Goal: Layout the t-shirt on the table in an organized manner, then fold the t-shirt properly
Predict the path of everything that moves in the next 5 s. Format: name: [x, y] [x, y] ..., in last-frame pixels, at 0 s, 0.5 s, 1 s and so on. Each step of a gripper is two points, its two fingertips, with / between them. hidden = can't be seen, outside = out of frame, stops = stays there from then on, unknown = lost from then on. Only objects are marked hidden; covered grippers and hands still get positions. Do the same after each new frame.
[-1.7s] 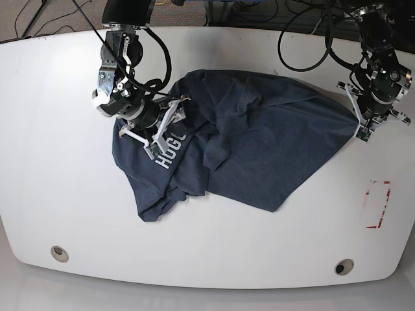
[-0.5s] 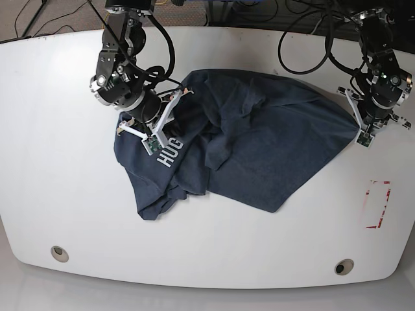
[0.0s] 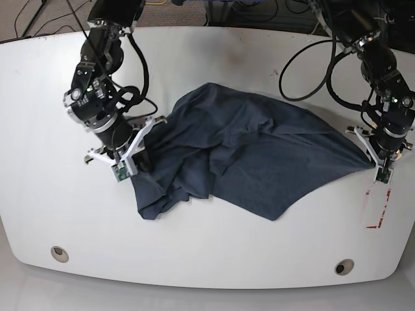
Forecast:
navy blue t-shirt: [244, 149] [231, 198] [234, 246] [250, 273] [250, 259] [241, 205] [231, 151] [233, 129] stops
robot's left gripper: [376, 166]/[375, 166] [392, 218]/[391, 218] outside outside outside outside [411, 125]/[410, 125] [398, 94]/[397, 94] [402, 90]/[390, 87] [402, 99]/[387, 95] [412, 156]/[397, 154]
robot's right gripper: [150, 169]/[149, 170] [125, 232]/[123, 232] outside outside outside [84, 200]/[82, 200] [114, 119]/[112, 119] [120, 94]/[113, 95] [126, 89]/[107, 94] [125, 104]/[104, 110] [113, 136]/[93, 139]

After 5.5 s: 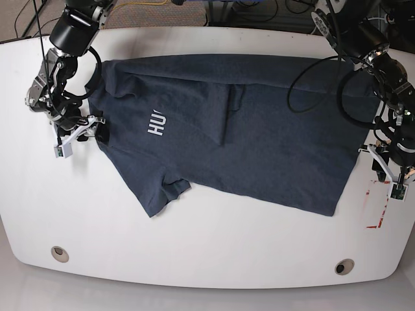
navy blue t-shirt: [233, 128] [233, 128] [233, 128] [234, 128] [234, 127] [234, 127] [235, 126] [241, 124] [251, 135] [257, 180] [240, 245]
robot's left gripper: [399, 186]/[383, 183] [388, 186]/[373, 184] [372, 195]/[359, 193] [360, 188]/[346, 189] [355, 190]/[341, 193] [334, 197]/[320, 199] [325, 196]/[324, 196] [344, 197]/[343, 197] [361, 200]/[360, 200] [381, 242]/[379, 242] outside
robot's right gripper: [105, 143]/[88, 141] [127, 147]/[110, 145] [126, 144]/[122, 144] [132, 144]/[130, 144] [132, 142]/[131, 142] [132, 142]/[130, 142] [132, 142]/[131, 142] [122, 142]/[121, 142] [110, 152]/[109, 152] [98, 208]/[97, 209] [73, 310]/[71, 310]

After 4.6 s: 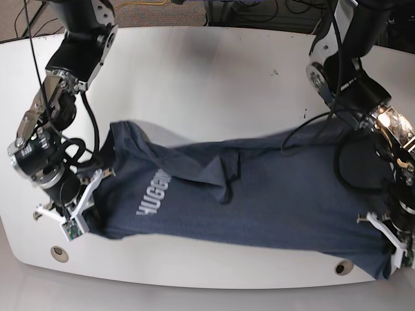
navy blue t-shirt: [259, 194] [235, 257] [222, 287] [230, 259] [220, 212] [213, 167] [210, 155] stops
robot's left gripper: [390, 256]/[388, 256] outside outside [409, 305]/[407, 305] [382, 220]/[381, 220] [381, 133]/[381, 133] [377, 105]/[376, 105] [372, 137]/[361, 134] [368, 132]/[351, 130] [348, 126]/[332, 123] [342, 125]/[336, 124]
robot's right gripper: [96, 226]/[95, 226] outside outside [54, 291]/[52, 292] [76, 194]/[74, 194] [94, 121]/[93, 122] [102, 96]/[101, 96] [103, 98]/[101, 98] [106, 102]/[104, 102] stops

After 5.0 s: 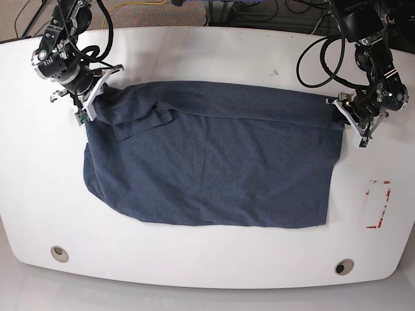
navy blue t-shirt: [210, 154] [215, 156] [220, 159] [223, 187] [230, 211] [230, 238] [177, 249] [95, 249] [46, 257] [68, 260] [165, 253]
robot's left gripper: [342, 125]/[336, 124] [344, 132]/[343, 131] [367, 134]/[365, 133] [378, 217]/[376, 217] [377, 262]/[375, 261] outside outside outside outside outside outside
robot's right gripper: [105, 105]/[104, 106] [105, 105]/[104, 106] [104, 106]/[103, 106] [92, 159]/[91, 159] [78, 210]/[77, 211] [67, 267]/[66, 267] outside outside outside outside outside

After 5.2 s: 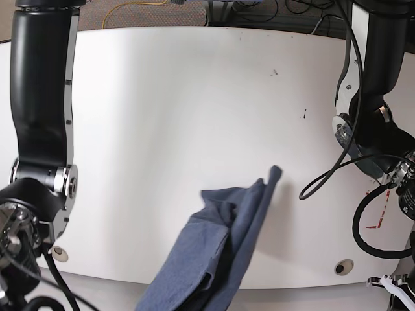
navy blue t-shirt: [215, 249] [232, 201] [217, 170] [216, 170] [215, 170] [215, 170] [215, 170] [215, 170] [220, 167] [232, 158] [233, 180]
robot's left gripper: outside [366, 294]/[364, 294] [337, 231]/[330, 228] [340, 182]/[321, 176] [329, 155]/[311, 149] [314, 149]/[298, 145] [303, 156]/[287, 154] [289, 153]/[288, 153] [309, 160]/[307, 159] [347, 178]/[345, 178] [360, 247]/[358, 247]
robot's right gripper: outside [87, 277]/[86, 278] [116, 192]/[115, 193] [113, 179]/[112, 180] [115, 176]/[114, 177] [118, 171]/[117, 172] [109, 171]/[108, 172] [109, 171]/[107, 172] [109, 171]/[107, 172] [99, 164]/[97, 165] [92, 191]/[90, 191]

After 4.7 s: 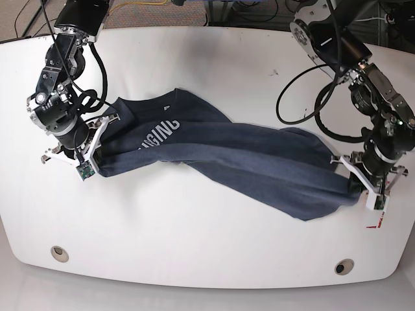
navy blue t-shirt: [233, 155] [233, 193] [229, 241] [221, 299] [217, 283] [220, 240] [239, 184] [239, 161] [236, 157] [233, 157] [233, 157]
robot's left gripper: [353, 197]/[351, 197] [360, 279]/[359, 278] outside outside outside [388, 270]/[386, 270] [381, 152]/[380, 151] [389, 113]/[388, 113] [384, 106]/[382, 106] [372, 132]/[370, 131] [368, 135]/[367, 135]
robot's right gripper: [98, 165]/[97, 165] [83, 213]/[81, 214] [62, 309]/[60, 309] outside outside [78, 222]/[76, 223] [119, 132]/[117, 133] [127, 101]/[125, 102] [127, 90]/[126, 90] [122, 96]/[120, 97] [121, 99]/[120, 100]

